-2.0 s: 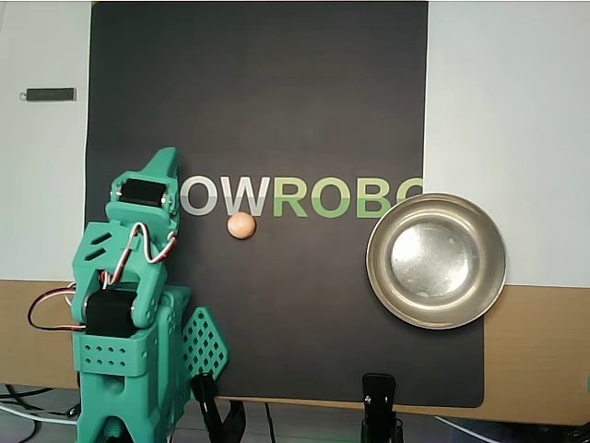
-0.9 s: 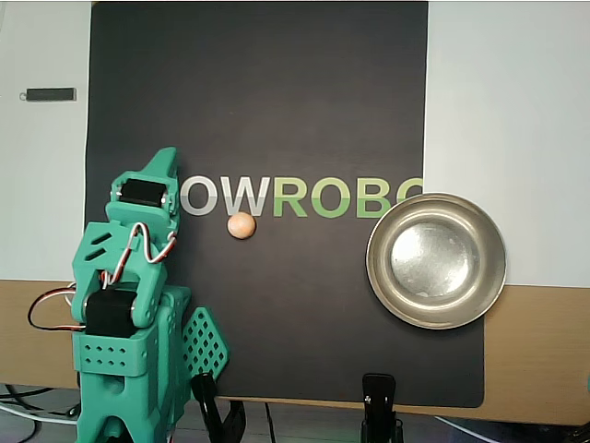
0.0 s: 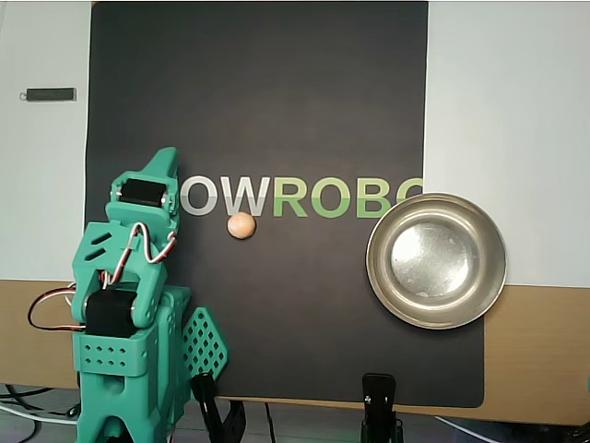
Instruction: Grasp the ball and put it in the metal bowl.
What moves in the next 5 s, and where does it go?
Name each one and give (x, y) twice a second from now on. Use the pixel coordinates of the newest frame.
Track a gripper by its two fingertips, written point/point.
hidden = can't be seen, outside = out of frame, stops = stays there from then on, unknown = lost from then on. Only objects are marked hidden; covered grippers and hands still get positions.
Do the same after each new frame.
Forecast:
green robot gripper: (170, 149)/(173, 153) (170, 149)/(173, 153) (167, 148)/(171, 152) (170, 150)/(174, 154) (166, 160)/(172, 164) (159, 183)/(166, 187) (173, 195)/(183, 200) (196, 202)/(205, 208) (205, 214)/(214, 220) (204, 224)/(214, 230) (211, 221)/(221, 228)

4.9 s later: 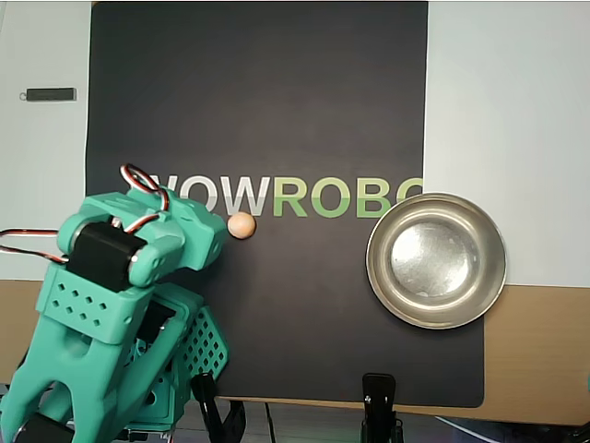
green robot gripper: (211, 221)/(220, 227) (213, 223)/(222, 230) (209, 240)/(218, 246) (218, 231)/(227, 235) (216, 230)/(235, 244) (230, 226)/(248, 241) (227, 224)/(248, 241) (223, 221)/(248, 242) (219, 220)/(248, 242) (226, 215)/(254, 236) (219, 220)/(249, 241)

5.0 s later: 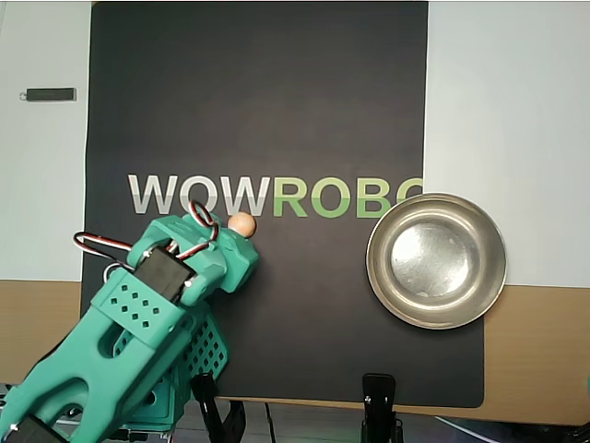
green robot gripper: (219, 220)/(249, 241) (217, 221)/(245, 240) (218, 218)/(247, 237) (218, 217)/(247, 235) (218, 217)/(247, 235) (218, 217)/(247, 235) (219, 216)/(249, 234) (223, 212)/(252, 230) (224, 210)/(253, 227) (226, 207)/(254, 225) (229, 207)/(255, 224)

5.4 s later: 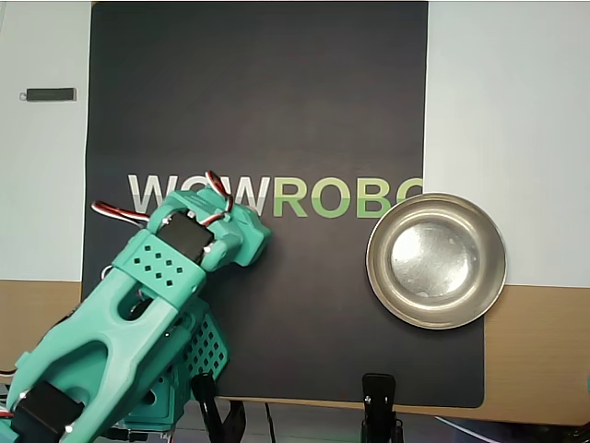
small wooden ball: hidden hidden (251, 212) (271, 212) (288, 211) hidden hidden hidden hidden hidden hidden
green robot gripper: (230, 208)/(255, 224) (233, 209)/(256, 224) (240, 205)/(262, 220) (261, 203)/(282, 220) (286, 202)/(306, 221) (330, 202)/(346, 225) (370, 214)/(383, 238) (340, 176)/(357, 198) (325, 183)/(341, 204) (313, 185)/(329, 206) (307, 183)/(323, 204)

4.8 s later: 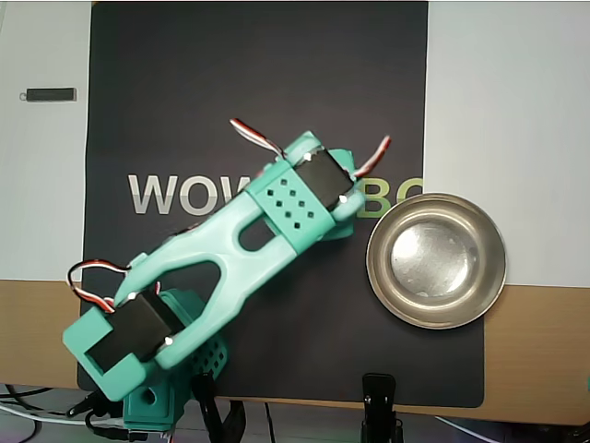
green robot gripper: (309, 183)/(325, 204) (303, 183)/(320, 204) (301, 183)/(318, 204) (299, 183)/(316, 203) (301, 182)/(318, 203) (306, 181)/(323, 202) (340, 181)/(356, 203) (411, 196)/(424, 221) (439, 239)/(448, 266) (438, 250)/(446, 276) (440, 248)/(448, 274)

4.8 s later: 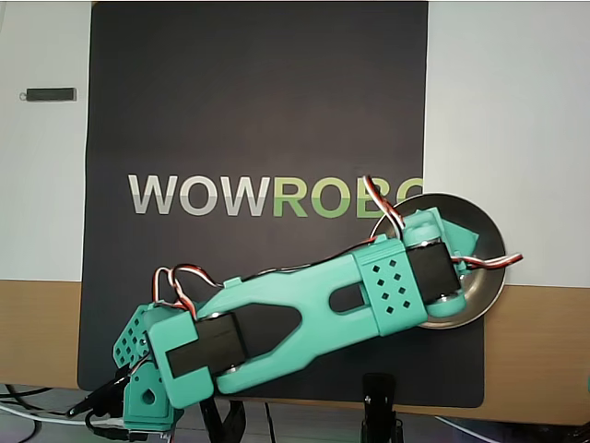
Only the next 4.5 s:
green robot gripper: (433, 250)/(441, 276) (447, 246)/(454, 272) (447, 245)/(454, 272) (444, 237)/(454, 272) (420, 211)/(433, 244) (395, 185)/(412, 216) (317, 148)/(340, 173) (223, 122)/(253, 137) (172, 121)/(201, 130) (140, 126)/(167, 130)

